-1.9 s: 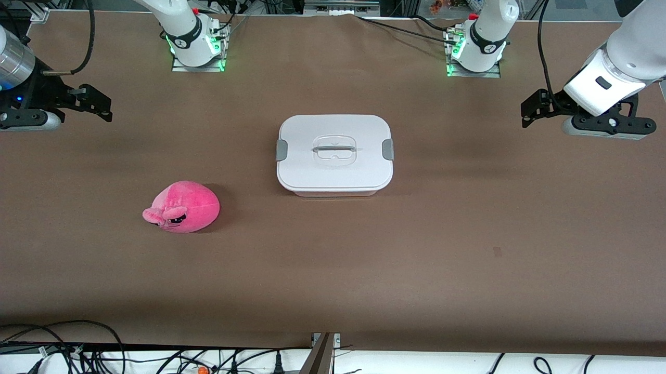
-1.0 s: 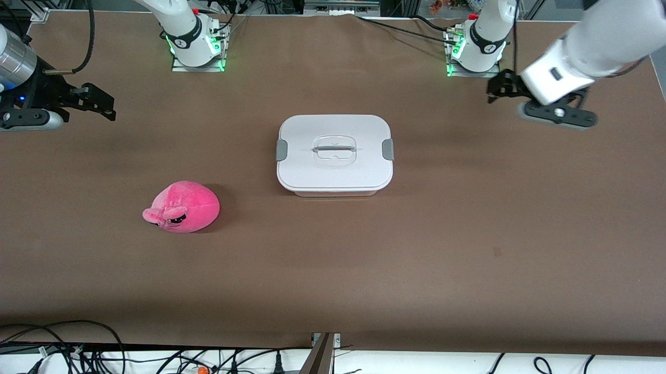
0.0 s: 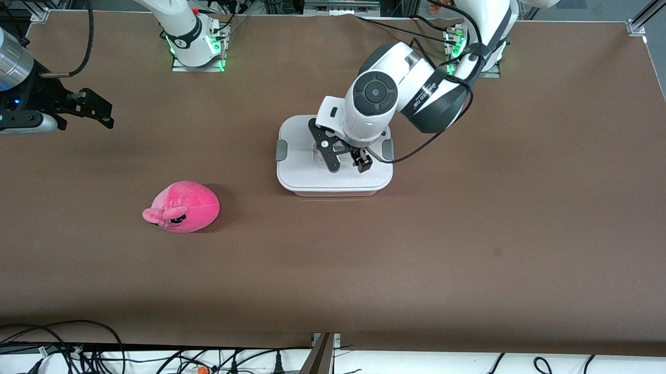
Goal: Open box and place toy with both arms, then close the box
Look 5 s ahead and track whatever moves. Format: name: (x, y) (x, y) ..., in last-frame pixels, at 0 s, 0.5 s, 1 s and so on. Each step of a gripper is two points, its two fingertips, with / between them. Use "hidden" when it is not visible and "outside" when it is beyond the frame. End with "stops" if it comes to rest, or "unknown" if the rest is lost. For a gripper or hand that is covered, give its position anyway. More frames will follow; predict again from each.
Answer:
white box lid with handle: (334, 153) (334, 153) (334, 153) (340, 143) (396, 122) (504, 144) (536, 152) (550, 157) stops
pink plush toy: (183, 207) (183, 207) (183, 207) (183, 207) (183, 207) (183, 207) (184, 205) (185, 203) (224, 178) (284, 146) (302, 150)
robot's left gripper: (342, 135)/(356, 164) (330, 138)/(336, 164) (333, 150)/(333, 153) (335, 141)/(336, 143) (391, 113)/(392, 116) (503, 148)/(503, 151) (563, 161)/(564, 164) (551, 160)/(551, 163) stops
robot's right gripper: (67, 126)/(110, 125) (69, 136)/(112, 135) (79, 146)/(120, 146) (102, 165)/(141, 163) (140, 189)/(173, 187) (156, 200)/(184, 198) (166, 204)/(175, 203) (168, 202)/(170, 201) (209, 168)/(211, 167) (280, 130)/(281, 128) (310, 134)/(311, 132)

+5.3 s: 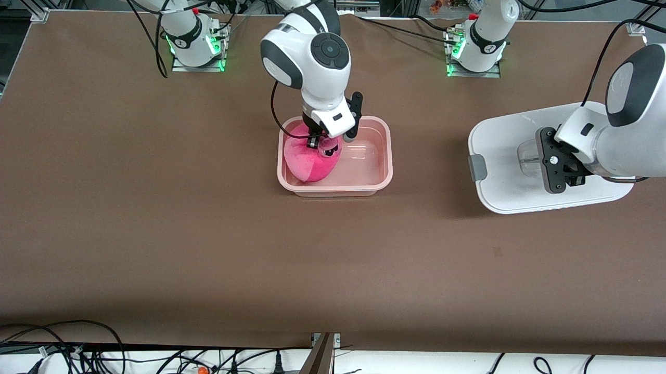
white box lid with handle: (552, 158) (550, 158) (548, 158) (544, 157) (530, 156) (438, 158) (361, 158) (339, 153) stops
pink plush toy: (312, 153) (322, 159) (331, 163) (335, 162) (337, 161) hidden hidden hidden hidden hidden hidden
robot's left gripper: (550, 160)/(551, 163) (550, 160)/(550, 163) (548, 160)/(549, 163) (548, 160)/(549, 163) (531, 157)/(531, 160) (431, 149)/(431, 152) (356, 154)/(356, 157) (337, 149)/(337, 152) (333, 152)/(333, 155) (334, 148)/(334, 150) (340, 141)/(341, 150)
robot's right gripper: (314, 142)/(314, 140) (320, 155)/(321, 152) (337, 166)/(349, 148) (328, 170)/(349, 150) (214, 171)/(253, 157) (115, 133)/(158, 129) (75, 114)/(116, 112) (72, 116)/(115, 115) (67, 116)/(111, 115) (74, 120)/(116, 119) (74, 120)/(117, 119)

